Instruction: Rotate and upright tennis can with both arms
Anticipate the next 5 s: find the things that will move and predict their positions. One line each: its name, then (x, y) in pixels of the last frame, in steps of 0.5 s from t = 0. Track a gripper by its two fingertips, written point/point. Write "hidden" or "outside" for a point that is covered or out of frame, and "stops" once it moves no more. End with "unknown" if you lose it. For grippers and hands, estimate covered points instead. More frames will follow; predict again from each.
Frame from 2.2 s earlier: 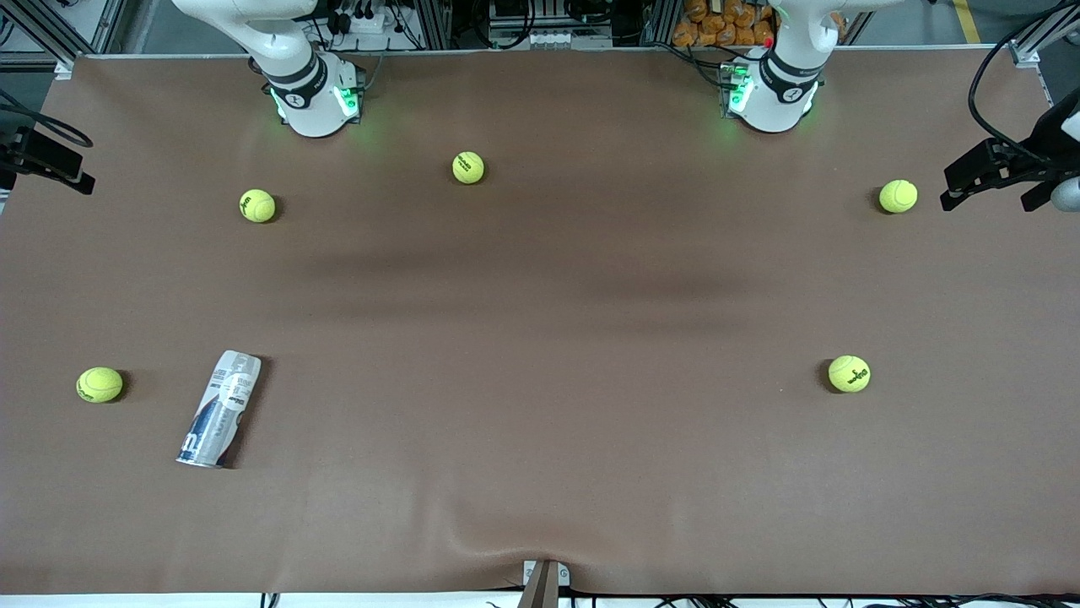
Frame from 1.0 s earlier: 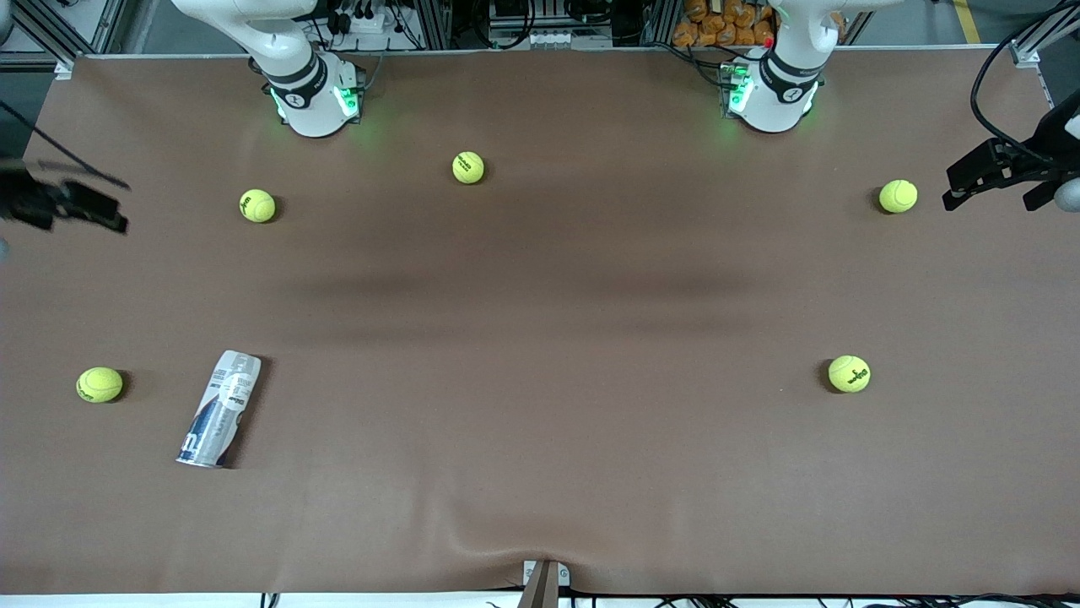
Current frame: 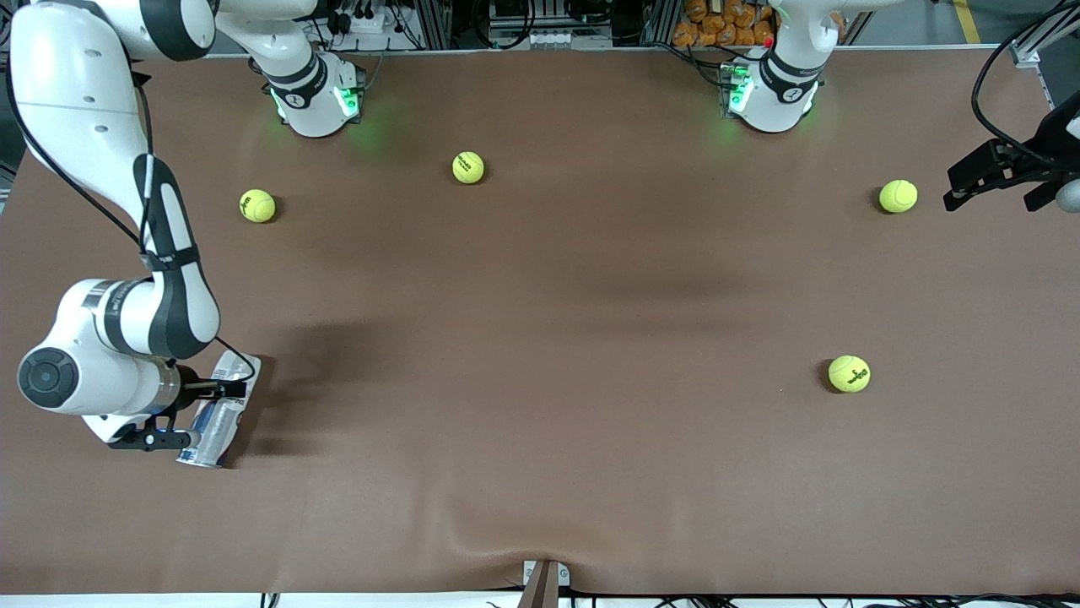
white and blue tennis can: (219, 409) (226, 409) (225, 409) (245, 413) (266, 417) (368, 377) (480, 333) (536, 306) (566, 290) stops
robot's left gripper: (950, 206)/(1024, 205) (950, 206)/(1024, 205) (950, 206)/(1024, 205) (950, 206)/(1024, 205) (951, 206)/(1025, 205) (951, 206)/(1025, 205) (951, 206)/(1025, 205) (951, 206)/(1025, 205) (949, 208)/(1023, 206) (927, 223)/(997, 223) (882, 250)/(946, 252)
robot's right gripper: (190, 392)/(238, 392) (202, 397)/(246, 398) (205, 410)/(248, 402) (215, 411)/(250, 403) (248, 424)/(280, 403) (366, 393)/(392, 362) (474, 358)/(483, 320) (563, 312)/(556, 278) (566, 309)/(561, 275) (564, 316)/(560, 278) (560, 292)/(566, 250)

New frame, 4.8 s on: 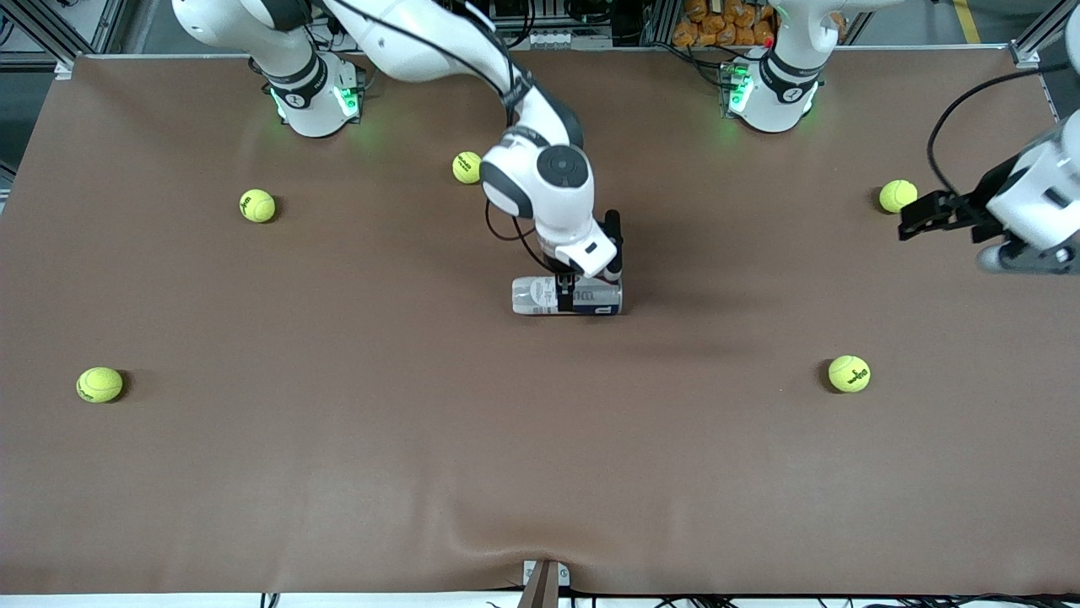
robot's left gripper: (902, 236)/(969, 237) (853, 249)/(914, 254) (803, 260)/(843, 265) (755, 296)/(787, 301) (720, 313)/(743, 318) (696, 315)/(711, 320) (649, 312)/(665, 316) (636, 308)/(650, 308) (617, 301)/(632, 300) (606, 295)/(620, 293) (603, 294)/(612, 294)
robot's right gripper: (566, 307)/(566, 267) (511, 311)/(528, 266) (318, 320)/(366, 276) (125, 243)/(194, 225) (80, 214)/(147, 213) (16, 188)/(86, 197) (16, 186)/(86, 194) (15, 196)/(85, 205) (17, 209)/(87, 218) stops

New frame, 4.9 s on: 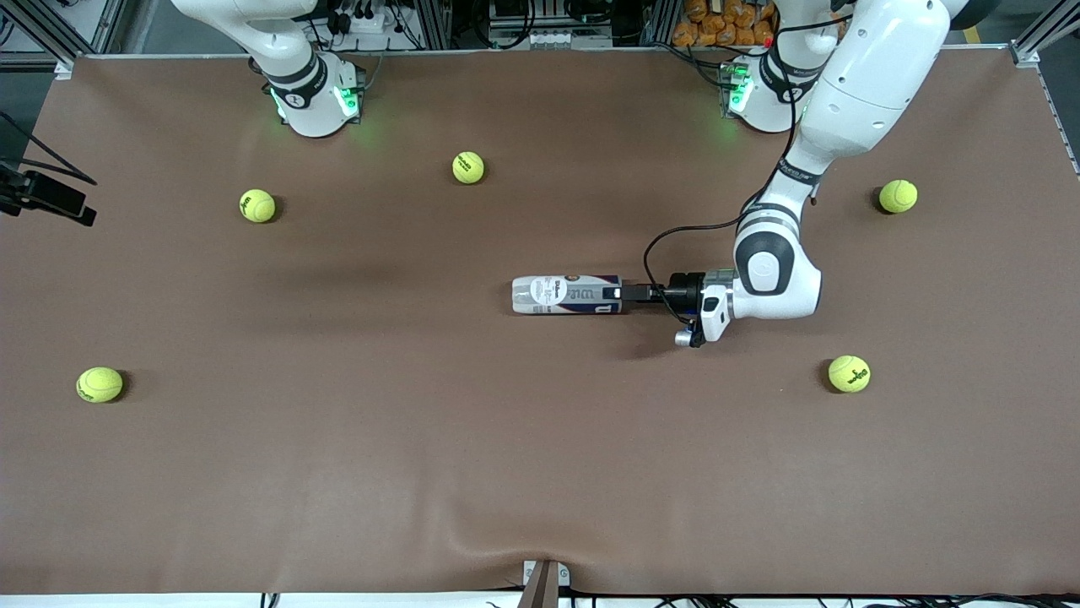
white and blue tennis can: (567, 296) (565, 296) (556, 307) (560, 306) (554, 287) (548, 268) (551, 246) stops
robot's left gripper: (603, 294)/(613, 294) (604, 296)/(606, 296) (591, 308)/(592, 308) (580, 307)/(581, 307) (550, 293)/(552, 292) (536, 261)/(538, 260) (541, 240)/(544, 238) (541, 240)/(543, 239) (540, 242)/(542, 241) (538, 243)/(541, 242) (526, 248)/(550, 237)

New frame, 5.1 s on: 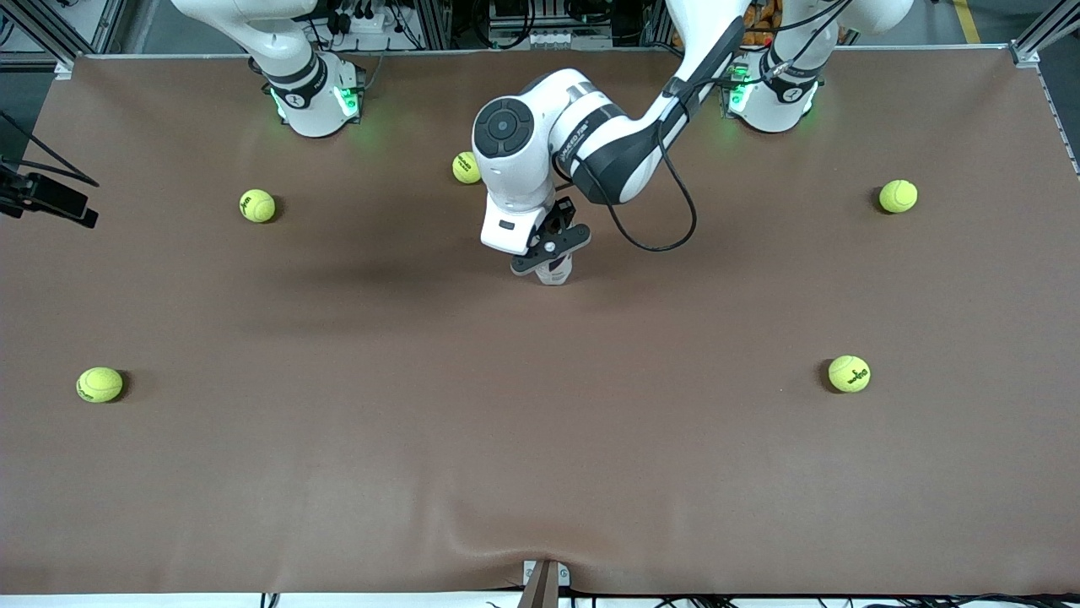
robot's left gripper: (526, 248)/(550, 237) (519, 250)/(552, 234) (519, 246)/(566, 222) (563, 266)/(611, 236) (651, 275)/(704, 243) (797, 281)/(861, 257) (823, 267)/(892, 248) (882, 269)/(954, 252) (899, 267)/(967, 252) (901, 257)/(969, 244) (888, 235)/(956, 224)

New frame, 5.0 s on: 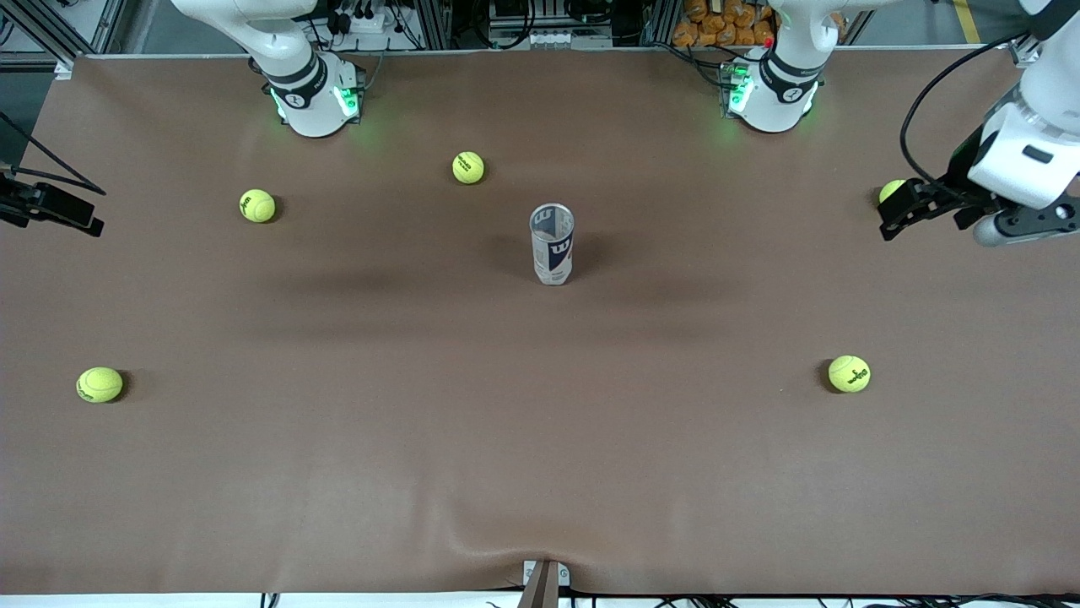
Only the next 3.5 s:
robot's left gripper: (887, 235)/(955, 224) (927, 238)/(997, 227) (920, 243)/(991, 233) (917, 236)/(988, 227) (922, 235)/(995, 227) (918, 231)/(992, 227) (921, 231)/(995, 227) (914, 230)/(985, 227)

